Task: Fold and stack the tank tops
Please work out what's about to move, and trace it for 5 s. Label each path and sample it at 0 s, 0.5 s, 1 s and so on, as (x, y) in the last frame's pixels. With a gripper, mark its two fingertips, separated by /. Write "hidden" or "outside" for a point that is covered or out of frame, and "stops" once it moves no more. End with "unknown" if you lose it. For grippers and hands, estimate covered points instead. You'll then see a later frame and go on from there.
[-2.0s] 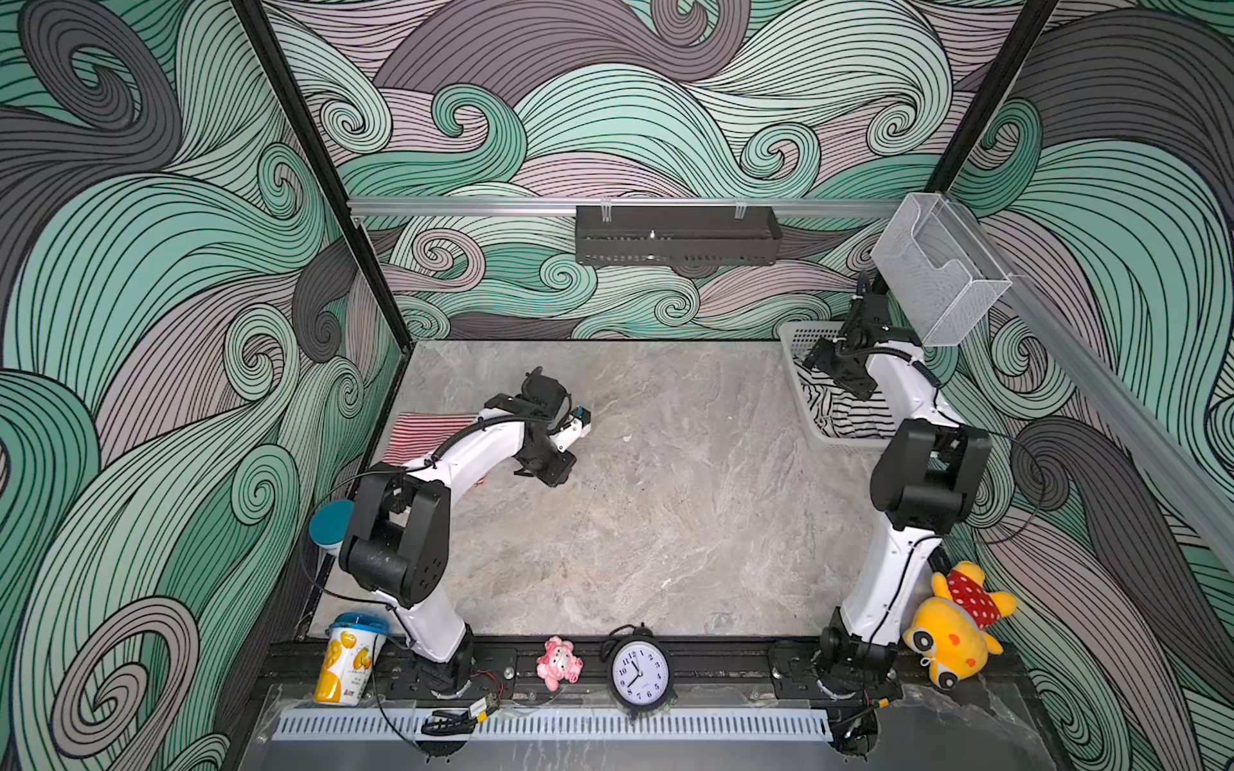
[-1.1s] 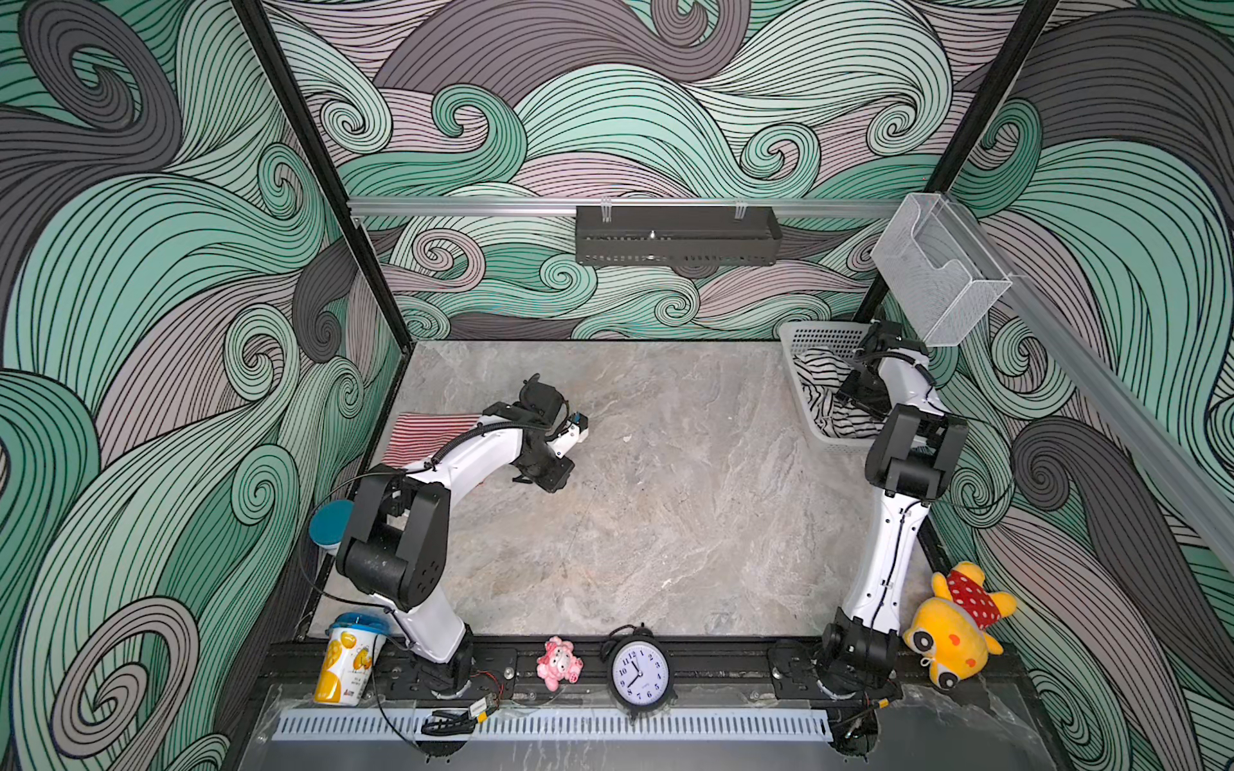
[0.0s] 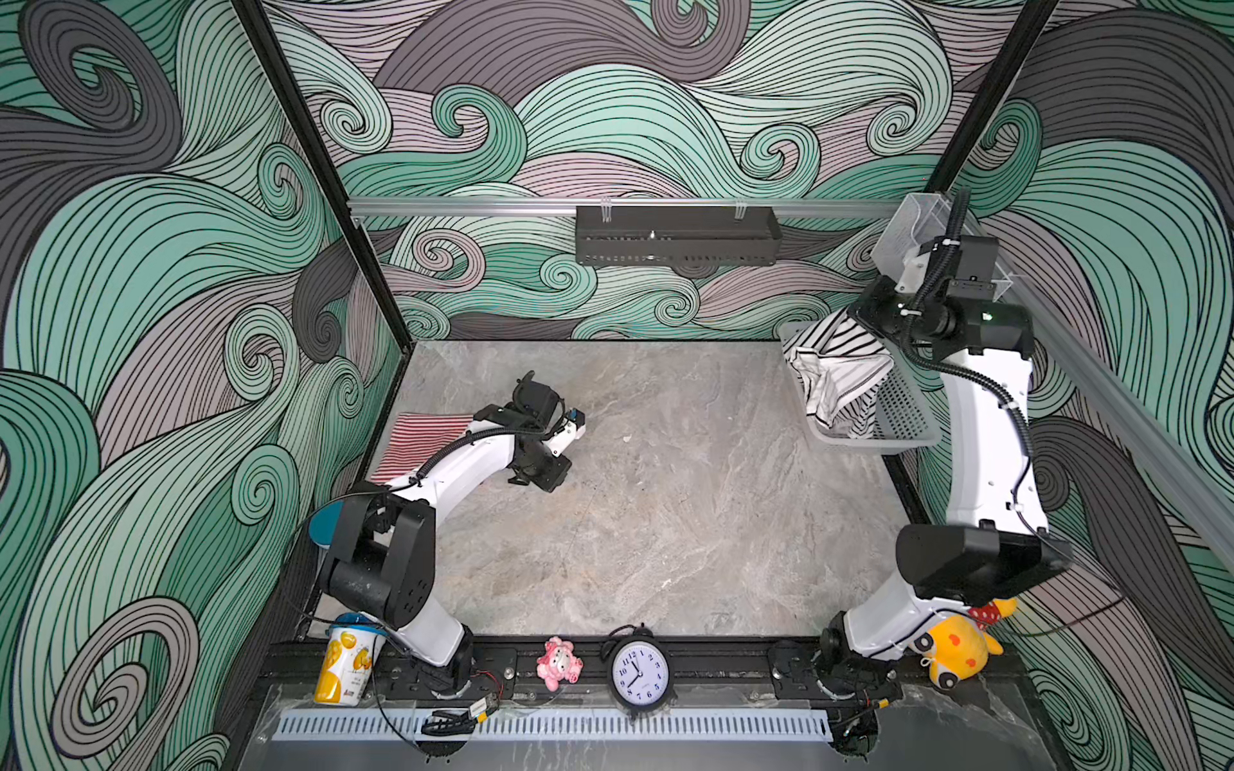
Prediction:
black-and-white striped tank top: (841, 368) (749, 422) (675, 465) (674, 465) (673, 465) (674, 468) (675, 470) (675, 470) (671, 469) (653, 465) (642, 465)
robot's left gripper: (554, 475)/(562, 481) (550, 469)/(559, 474) (540, 476)/(552, 483) (559, 459)/(571, 466) (584, 459)/(595, 465) (590, 471)/(600, 476) (598, 468)/(607, 473) (604, 469)/(611, 471) (602, 466)/(602, 466) (563, 443)/(563, 443) (552, 454)/(552, 454)
robot's right gripper: (852, 306)/(853, 306) (724, 340)/(724, 340) (624, 440)/(624, 441) (666, 447)/(666, 448) (703, 467)/(704, 467) (702, 471)/(702, 471) (706, 479)/(706, 479) (707, 479)/(707, 479) (707, 476)/(707, 476) (676, 468)/(694, 474) (615, 524)/(636, 529)

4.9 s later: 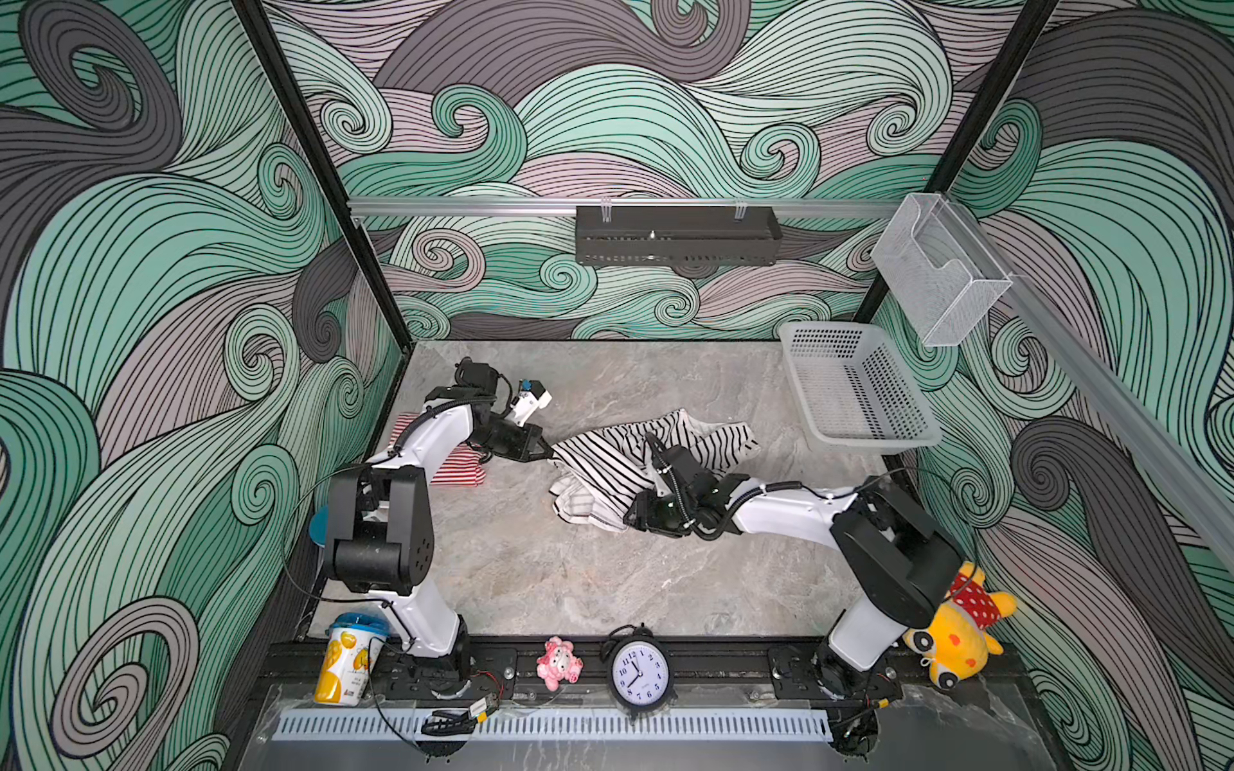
black-and-white striped tank top: (642, 465) (642, 465) (642, 465) (627, 484) (628, 484) (629, 484) (629, 484) (632, 468) (620, 401) (636, 415) (635, 387)
robot's left gripper: (552, 454)/(552, 454) (549, 455)/(549, 455) (556, 443)/(557, 443) (536, 482)/(536, 482) (533, 488)/(533, 488) (532, 491)/(532, 491) (532, 491)/(532, 491) (528, 453)/(528, 454) (486, 352)/(486, 352) (452, 345)/(453, 345) (457, 298)/(458, 298)
robot's right gripper: (625, 520)/(644, 525) (635, 513)/(638, 513) (673, 414)/(675, 414) (641, 496)/(661, 492) (653, 517)/(667, 519) (644, 523)/(656, 526) (644, 528)/(651, 530) (671, 490)/(671, 490) (775, 377)/(775, 376) (842, 387)/(842, 387) (826, 344)/(827, 344)

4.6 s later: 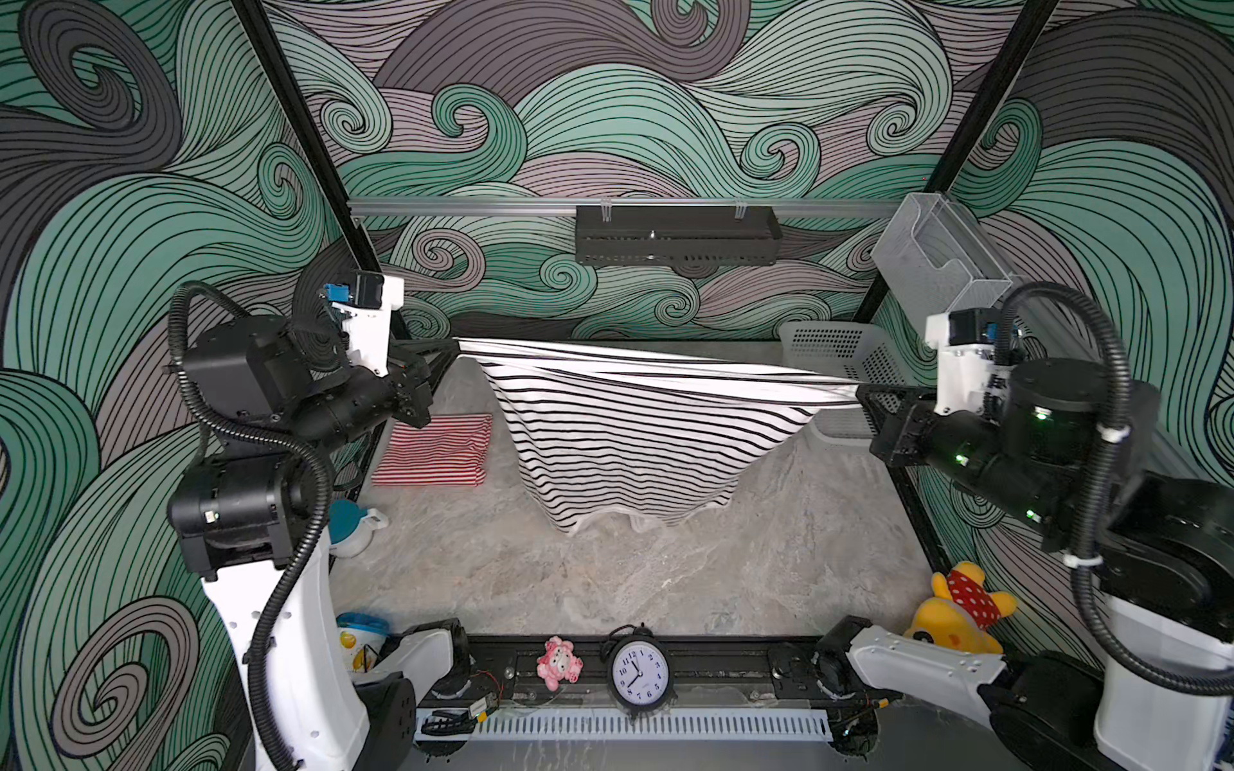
black-and-white striped tank top: (640, 422) (634, 378) (627, 335) (625, 357) (630, 426) (634, 457) (634, 467) stops
robot's left gripper: (450, 342)/(451, 342) (467, 292)/(468, 292) (479, 255)/(480, 255) (503, 380)/(503, 380) (514, 482)/(515, 482) (514, 516)/(515, 516) (515, 533)/(518, 534) (500, 525)/(506, 530) (557, 502)/(563, 506) (577, 532)/(582, 537) (573, 562)/(577, 568)
robot's right gripper: (858, 387)/(859, 387) (800, 327)/(800, 327) (759, 278)/(759, 278) (743, 369)/(743, 369) (734, 493)/(734, 493) (742, 546)/(742, 546) (739, 563)/(751, 568) (727, 546)/(739, 551) (690, 534)/(701, 537) (681, 547)/(693, 551) (690, 563)/(701, 568)

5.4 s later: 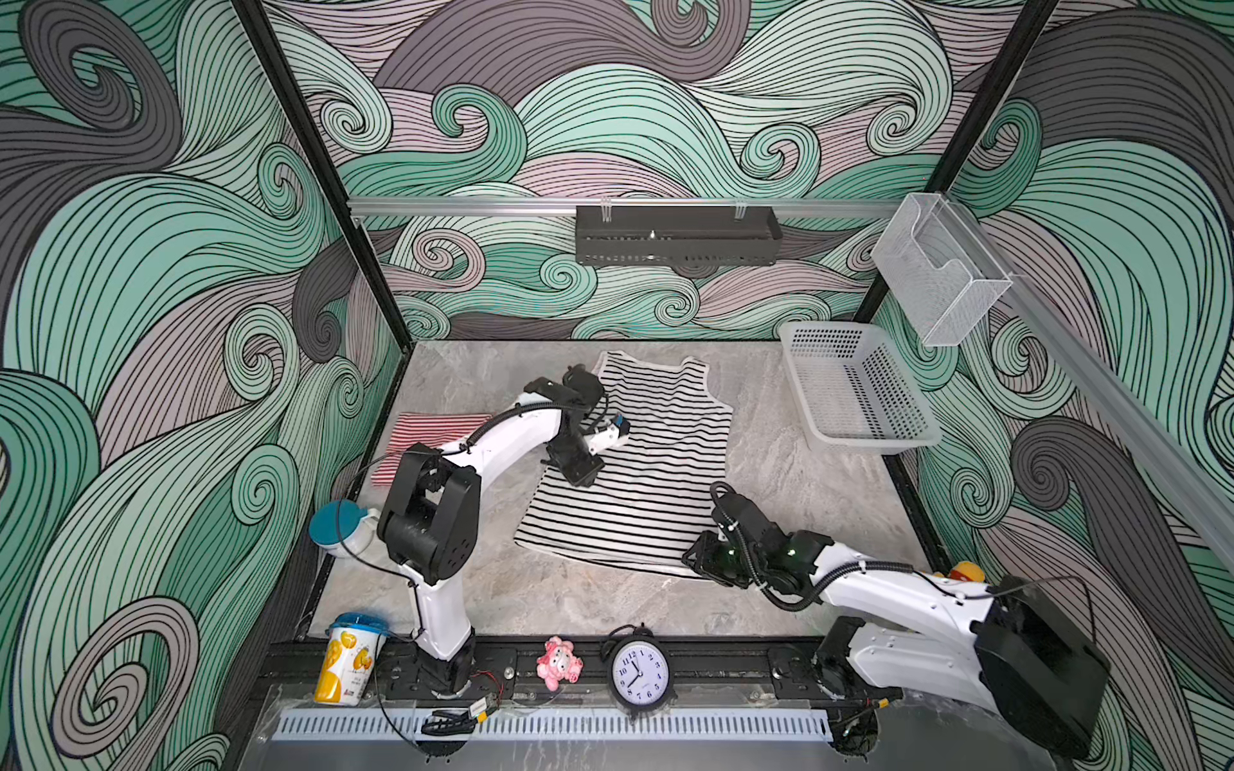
robot's left gripper: (586, 480)/(590, 484) (594, 416)/(598, 419) (575, 430)/(579, 434) (562, 440)/(566, 444) (552, 461)/(557, 465) (555, 493)/(561, 496) (562, 436)/(568, 440) (548, 447)/(553, 451) (561, 477)/(567, 481) (545, 477)/(551, 481) (527, 505)/(533, 509)
robot's right gripper: (682, 560)/(694, 565) (680, 565)/(693, 570) (711, 549)/(728, 558) (668, 551)/(688, 557) (695, 505)/(713, 516) (697, 428)/(712, 439) (660, 482)/(681, 486) (672, 521)/(694, 526) (719, 495)/(741, 503) (719, 486)/(741, 494) (713, 527)/(736, 534)

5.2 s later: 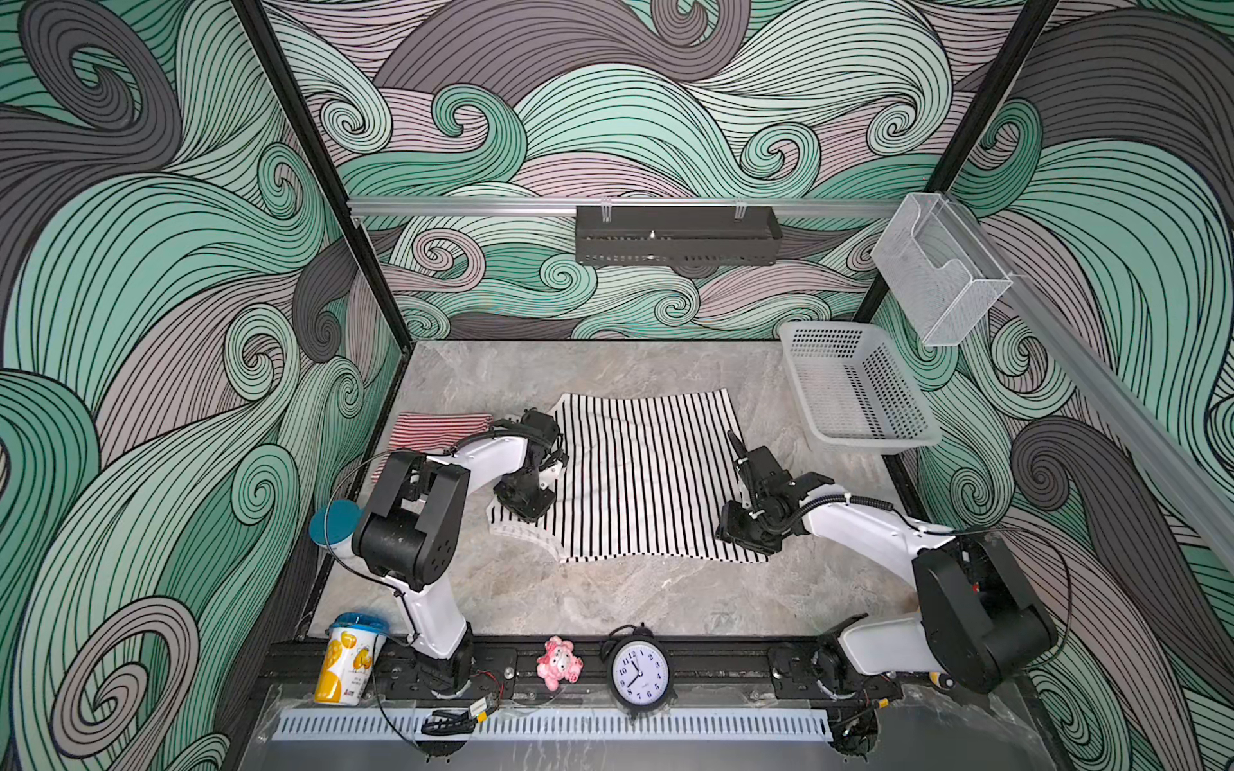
robot's left gripper: (524, 516)/(530, 520) (519, 516)/(525, 522) (540, 509)/(550, 520) (559, 539)/(566, 552) (561, 537)/(568, 551) (562, 543)/(569, 557) (569, 555)/(575, 570) (571, 563)/(573, 570) (572, 579)/(572, 580) (568, 542)/(568, 542) (568, 508)/(568, 509)
robot's right gripper: (717, 536)/(741, 544) (730, 537)/(754, 547) (746, 539)/(771, 552) (760, 560)/(780, 574) (762, 555)/(770, 561) (765, 559)/(766, 559) (766, 548)/(766, 548) (767, 549)/(768, 549) (772, 553)/(772, 553) (773, 525)/(773, 525) (762, 496)/(762, 496)

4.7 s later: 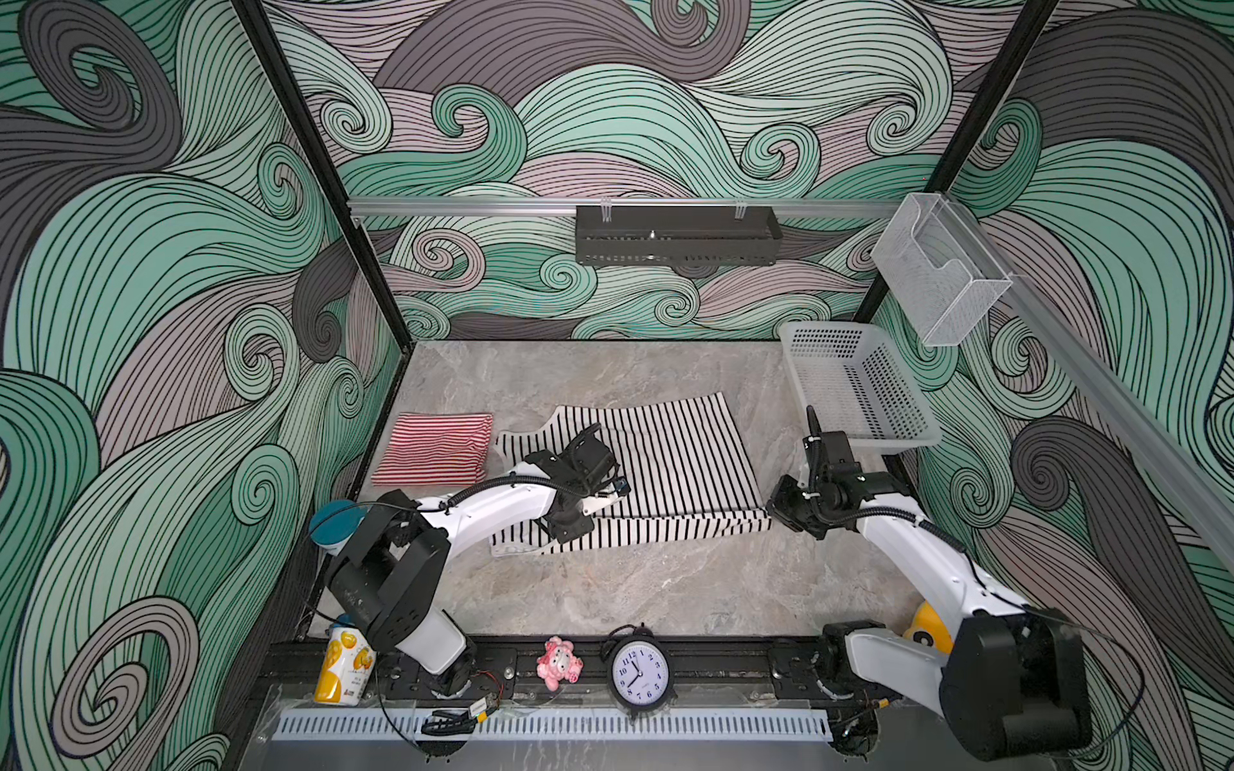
robot's left gripper: (570, 518)/(570, 519) (566, 504)/(567, 505) (560, 491)/(565, 500) (552, 529)/(553, 532) (530, 545)/(531, 546) (510, 530)/(511, 532) (523, 498)/(527, 504) (516, 528)/(520, 534) (498, 536)/(501, 541) stops
robot's right gripper: (771, 512)/(771, 512) (759, 492)/(759, 492) (748, 471)/(763, 481) (739, 498)/(741, 500) (732, 481)/(737, 484) (734, 492)/(746, 499) (726, 488)/(740, 496) (724, 496)/(738, 505) (725, 495)/(739, 504) (725, 494)/(739, 503) (737, 535)/(753, 544)

